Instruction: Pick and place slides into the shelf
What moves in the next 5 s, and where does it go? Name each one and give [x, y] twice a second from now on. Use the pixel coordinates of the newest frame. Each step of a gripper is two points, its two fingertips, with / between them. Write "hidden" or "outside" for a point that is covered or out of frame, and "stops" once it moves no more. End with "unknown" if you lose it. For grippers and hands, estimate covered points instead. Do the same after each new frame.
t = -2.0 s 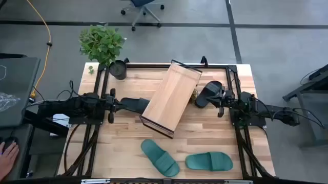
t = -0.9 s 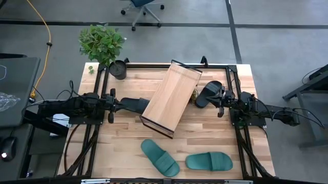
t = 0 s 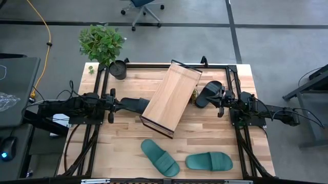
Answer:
robot's left gripper: [128, 106]/[128, 106] [128, 106]/[128, 106] [128, 106]/[128, 106] [128, 105]/[128, 105] [128, 104]/[128, 104] [128, 103]/[128, 103] stops
robot's right gripper: [205, 98]/[205, 98] [205, 98]/[205, 98] [205, 98]/[205, 98] [205, 98]/[205, 98] [206, 97]/[206, 97] [209, 92]/[209, 92] [217, 86]/[217, 86] [215, 85]/[215, 85] [221, 73]/[222, 73] [219, 71]/[220, 70] [219, 79]/[220, 78]

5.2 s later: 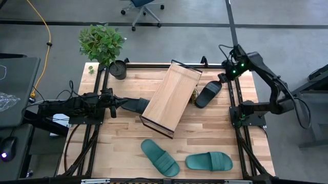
robot's right gripper: [218, 84]/[219, 83] [218, 91]/[219, 90] [217, 89]/[219, 88] [215, 87]/[218, 86] [213, 87]/[216, 86] [214, 89]/[218, 88] [215, 88]/[219, 86] [212, 89]/[216, 86] [209, 92]/[214, 89] [211, 91]/[216, 87] [213, 89]/[216, 87]

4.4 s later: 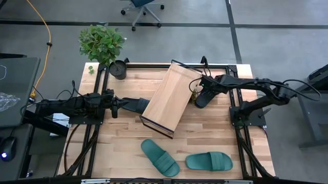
black slide sandal: [209, 94] [209, 93] [210, 92] [211, 92] [215, 91] [218, 89] [220, 81] [213, 75] [198, 76] [187, 78] [185, 80]
robot's left gripper: [129, 102]/[129, 102] [129, 102]/[129, 102] [129, 102]/[129, 102] [129, 102]/[129, 102] [129, 102]/[129, 102] [129, 102]/[129, 102] [129, 102]/[129, 102] [129, 102]/[129, 102] [129, 105]/[129, 105] [129, 108]/[129, 108] [129, 109]/[129, 109]
robot's right gripper: [211, 91]/[215, 88] [212, 90]/[216, 87] [214, 89]/[215, 88] [216, 89]/[216, 89] [219, 89]/[219, 89] [221, 89]/[221, 89] [219, 81]/[219, 81] [212, 76]/[212, 76] [198, 77]/[198, 77] [194, 79]/[194, 79] [189, 79]/[191, 79]

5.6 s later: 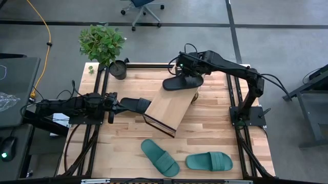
black slide sandal: [183, 82] [183, 82] [183, 82] [183, 82] [183, 82] [183, 82] [183, 82] [183, 82] [183, 82] [182, 79] [185, 74]
robot's left gripper: [129, 109]/[129, 109] [129, 103]/[129, 103] [128, 97]/[128, 97] [135, 92]/[135, 92] [145, 89]/[145, 89] [145, 82]/[145, 82] stops
robot's right gripper: [186, 72]/[191, 72] [206, 70]/[210, 69] [205, 82]/[208, 84] [204, 80]/[206, 82] [204, 80]/[205, 81] [202, 80]/[204, 82] [202, 80]/[203, 82] [200, 81]/[201, 83] [201, 81]/[201, 82] [201, 78]/[201, 78] [203, 76]/[203, 76]

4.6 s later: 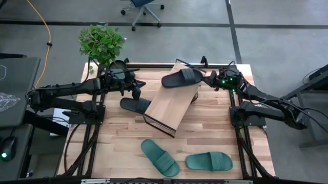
black slide sandal: [182, 78] [186, 73] [191, 69] [192, 70] [190, 70] [188, 71] [188, 73] stops
robot's left gripper: [145, 83]/[145, 83] [146, 84]/[146, 84] [146, 85]/[146, 85] [146, 87]/[147, 87] [146, 90]/[146, 90] stops
robot's right gripper: [200, 78]/[200, 79] [205, 76]/[205, 76] [209, 76]/[209, 76] [209, 79]/[209, 79] [203, 81]/[203, 82] [203, 82]/[202, 83] [202, 84]/[202, 85] stops

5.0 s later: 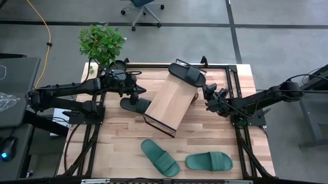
robot's left gripper: [146, 91]/[146, 91] [146, 91]/[146, 91] [146, 91]/[146, 91] [146, 91]/[146, 91] [154, 90]/[154, 90] [165, 83]/[165, 83] [170, 78]/[170, 78] [170, 75]/[170, 75] stops
robot's right gripper: [202, 84]/[202, 86] [202, 85]/[201, 87] [204, 86]/[204, 88] [201, 91]/[202, 93] [198, 89]/[199, 89] [197, 86]/[198, 85] [199, 84]/[199, 84] stops

